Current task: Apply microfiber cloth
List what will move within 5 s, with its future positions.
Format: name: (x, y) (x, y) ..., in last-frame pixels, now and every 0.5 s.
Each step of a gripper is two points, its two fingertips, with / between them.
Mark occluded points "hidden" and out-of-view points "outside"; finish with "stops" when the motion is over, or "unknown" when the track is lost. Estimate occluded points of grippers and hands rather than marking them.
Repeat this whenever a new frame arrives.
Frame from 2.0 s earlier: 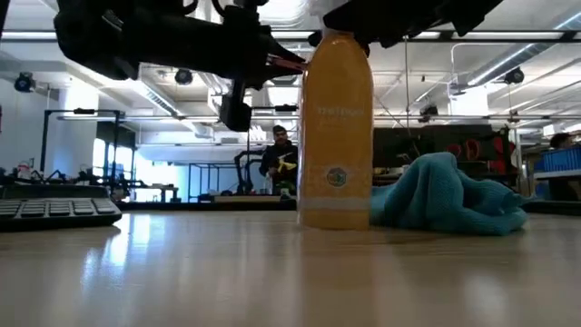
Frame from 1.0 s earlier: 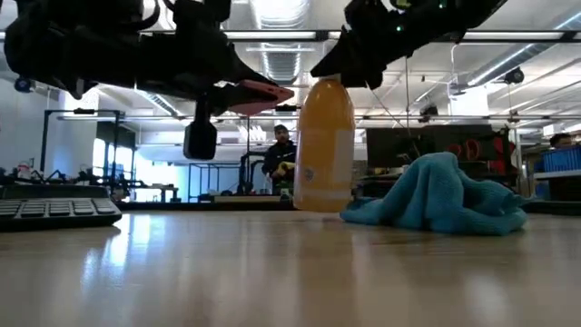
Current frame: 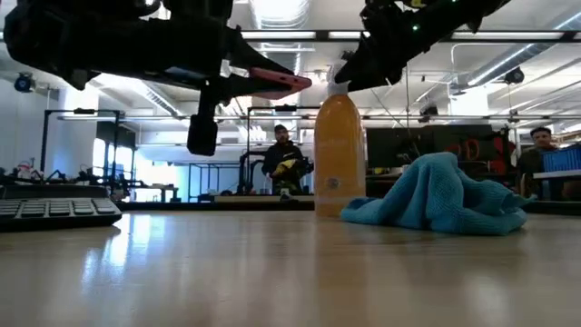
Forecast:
pink smartphone: (275, 84) (268, 99) (257, 91) (272, 111) (286, 130) (300, 142) (309, 118) (316, 94) (314, 67) (323, 46) (337, 25)
blue microfiber cloth: (440, 200) (440, 200) (440, 201) (419, 183) (398, 164) (377, 145) (357, 123) (342, 103) (347, 98) (350, 95) (330, 106)
left gripper: (294, 74)/(291, 87) (290, 95)/(287, 108) (277, 85)/(271, 101) (295, 103)/(290, 120) (313, 121)/(308, 139) (328, 130)/(324, 150) (332, 106)/(334, 128) (338, 77)/(342, 102) (348, 31)/(347, 57) (362, 10)/(360, 33) (379, 0)/(377, 8)
right gripper: (334, 80)/(349, 89) (380, 113)/(384, 126) (425, 171)/(449, 171) (395, 151)/(414, 152) (365, 131)/(379, 133) (340, 109)/(349, 113) (334, 81)/(344, 88) (328, 55)/(339, 62) (326, 32)/(337, 39) (339, 30)/(350, 37) (344, 63)/(355, 69)

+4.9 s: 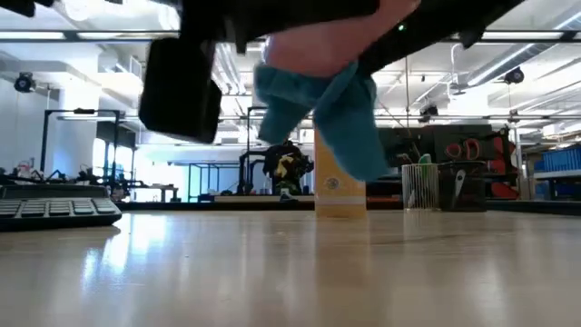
pink smartphone: (338, 25) (336, 22) (333, 24) (324, 27) (304, 42) (273, 50) (241, 74) (234, 91) (239, 84) (247, 69) (244, 68)
blue microfiber cloth: (327, 104) (345, 114) (337, 107) (353, 113) (396, 146) (428, 150) (382, 152) (315, 148) (282, 143) (298, 134) (303, 132)
left gripper: (379, 0)/(378, 7) (376, 0)/(374, 10) (372, 0)/(369, 11) (361, 1)/(358, 19) (344, 3)/(344, 24) (305, 6)/(312, 13) (262, 35)/(260, 51) (246, 54)/(242, 72) (247, 52)/(243, 70) (248, 47)/(243, 67) (246, 46)/(240, 64)
right gripper: (343, 69)/(354, 74) (350, 41)/(360, 47) (327, 26)/(338, 33) (338, 8)/(349, 14) (382, 21)/(393, 28) (371, 30)/(382, 39) (295, 63)/(306, 69) (245, 60)/(255, 66) (225, 46)/(235, 53) (253, 46)/(262, 54) (258, 48)/(267, 55)

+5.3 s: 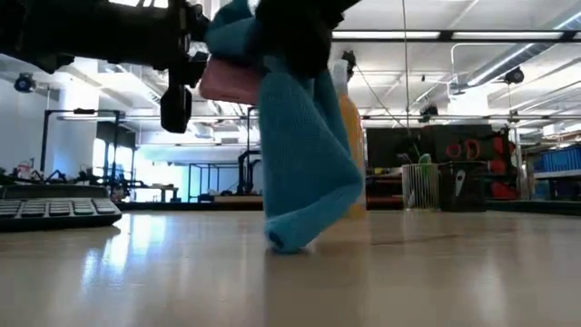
pink smartphone: (236, 72) (206, 67) (219, 73) (229, 85) (218, 92) (209, 77) (201, 57) (195, 36) hidden hidden (215, 38)
blue microfiber cloth: (295, 132) (345, 100) (298, 107) (283, 98) (281, 99) (262, 114) (237, 131) (216, 132) (227, 136) (235, 145) (241, 139)
left gripper: (241, 44)/(236, 63) (246, 28)/(231, 38) (232, 29)/(224, 38) (240, 36)/(233, 45) (227, 43)/(229, 39) (217, 32)/(220, 25) (210, 17)/(211, 11) (207, 7)/(207, 0) (207, 9)/(207, 0) (216, 7)/(216, 0) (221, 4)/(221, 0)
right gripper: (247, 45)/(257, 53) (263, 20)/(274, 25) (254, 15)/(265, 21) (250, 14)/(261, 20) (240, 10)/(251, 17) (224, 20)/(235, 26) (206, 34)/(217, 39) (202, 31)/(213, 36) (176, 38)/(188, 44) (206, 59)/(217, 64) (223, 44)/(234, 50)

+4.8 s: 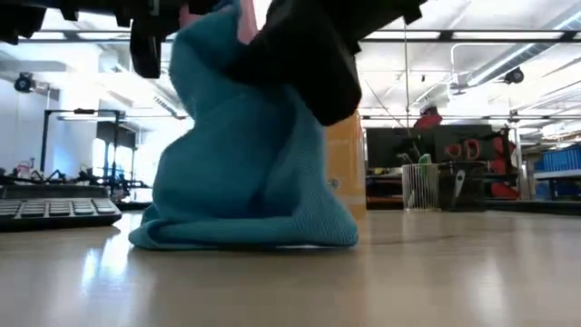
pink smartphone: (216, 36) (213, 41) (184, 55) (205, 67) (222, 77) hidden (238, 80) (227, 94) (217, 107) (235, 119) (295, 130)
blue microfiber cloth: (241, 150) (241, 123) (263, 150) (271, 145) (274, 134) (272, 112) (307, 127) (302, 148) (296, 169) (299, 185) (316, 194)
left gripper: (221, 5)/(221, 0) (220, 2)/(220, 0) (209, 7)/(209, 0) (221, 19)/(219, 24) (231, 29)/(227, 44) (233, 29)/(228, 43) (238, 31)/(232, 43) (236, 41)/(229, 47) (234, 51)/(227, 52) (262, 65)/(254, 62) (335, 84)/(325, 80)
right gripper: (224, 71)/(235, 76) (222, 5)/(233, 11) (232, 49)/(243, 55) (245, 43)/(255, 49) (247, 36)/(257, 43) (226, 27)/(237, 33) (265, 41)/(276, 46) (266, 80)/(276, 85) (267, 120)/(277, 125) (289, 145)/(299, 150) (345, 150)/(354, 155)

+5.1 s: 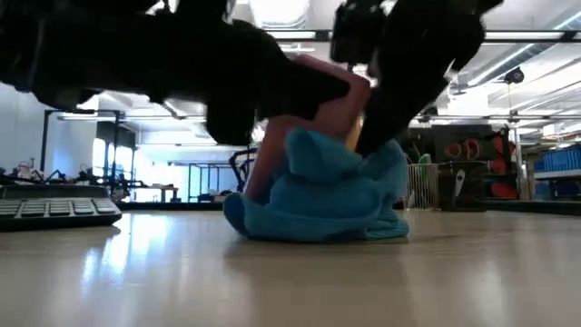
pink smartphone: (307, 132) (321, 113) (329, 107) (331, 89) (323, 48) (325, 14) (314, 1) hidden (354, 36) (337, 153) (328, 189)
blue microfiber cloth: (320, 195) (326, 199) (329, 207) (330, 211) (333, 209) (334, 208) (334, 208) (334, 208) (334, 208) (336, 218) (332, 223)
left gripper: (350, 88)/(340, 84) (375, 65)/(365, 58) (375, 39)/(365, 35) (356, 26)/(348, 24) (324, 7)/(319, 7) (309, 0)/(306, 0) (303, 0)/(300, 0) (283, 0)/(280, 0) (245, 15)/(253, 30) (237, 19)/(249, 39) (267, 93)/(270, 108)
right gripper: (356, 151)/(365, 156) (368, 53)/(394, 72) (389, 35)/(400, 69) (397, 34)/(403, 59) (384, 27)/(401, 27) (361, 10)/(377, 8) (344, 0)/(354, 2) (335, 0)/(344, 0) (377, 49)/(389, 41) (407, 146)/(414, 134) (401, 178)/(410, 168)

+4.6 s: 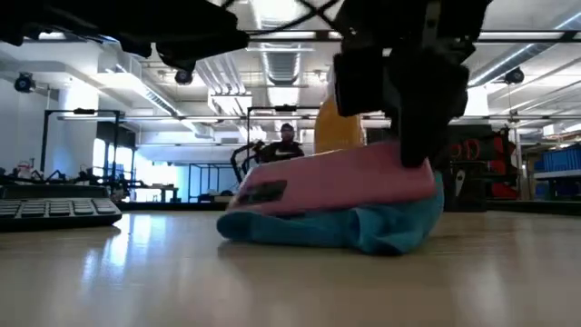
pink smartphone: (332, 182) (327, 191) (322, 195) (320, 194) (326, 199) (328, 202) (323, 200) (316, 195) stops
blue microfiber cloth: (336, 221) (331, 224) (329, 221) (329, 216) (329, 221) (329, 221) (328, 218) (327, 216) (325, 215) (328, 213) (334, 211)
left gripper: (238, 18)/(249, 39) (274, 111)/(275, 125) (298, 178)/(290, 188) (297, 192)/(285, 201) (282, 189)/(272, 197) (300, 193)/(288, 201) (307, 197)/(292, 205) (290, 194)/(271, 205) (267, 196)/(247, 210) (267, 191)/(254, 204) (294, 174)/(289, 186)
right gripper: (410, 166)/(416, 154) (399, 180)/(409, 171) (382, 186)/(402, 183) (360, 182)/(383, 182) (356, 192)/(375, 192) (369, 194)/(386, 195) (380, 192)/(400, 199) (388, 194)/(413, 209) (394, 195)/(418, 214) (407, 191)/(421, 206) (425, 186)/(432, 196)

